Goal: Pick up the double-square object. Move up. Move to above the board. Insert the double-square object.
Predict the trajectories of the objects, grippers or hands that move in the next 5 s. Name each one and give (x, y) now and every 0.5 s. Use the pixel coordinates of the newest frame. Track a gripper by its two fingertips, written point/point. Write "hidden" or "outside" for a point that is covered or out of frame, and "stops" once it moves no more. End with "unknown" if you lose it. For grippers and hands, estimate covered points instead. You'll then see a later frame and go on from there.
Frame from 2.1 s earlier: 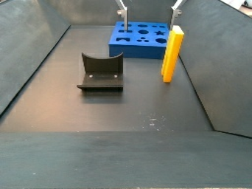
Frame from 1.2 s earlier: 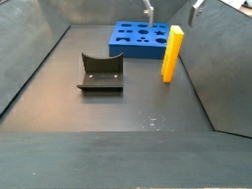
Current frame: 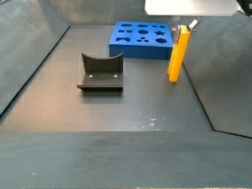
yellow double-square peg: (179, 53) (180, 52) (183, 44) (186, 36) (189, 27) (192, 21) (195, 15) (185, 8) hidden hidden hidden
gripper: (174, 41)/(187, 42) (175, 40)/(188, 40) (172, 35)/(185, 36) (176, 22)/(190, 22) (183, 11)/(199, 11) outside outside outside outside outside outside

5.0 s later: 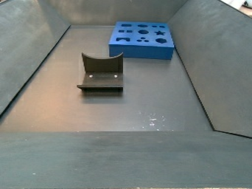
yellow double-square peg: hidden hidden (136, 2) (136, 2) (137, 2) (136, 3) (131, 6) (131, 7) (130, 9) (127, 10) (126, 12)

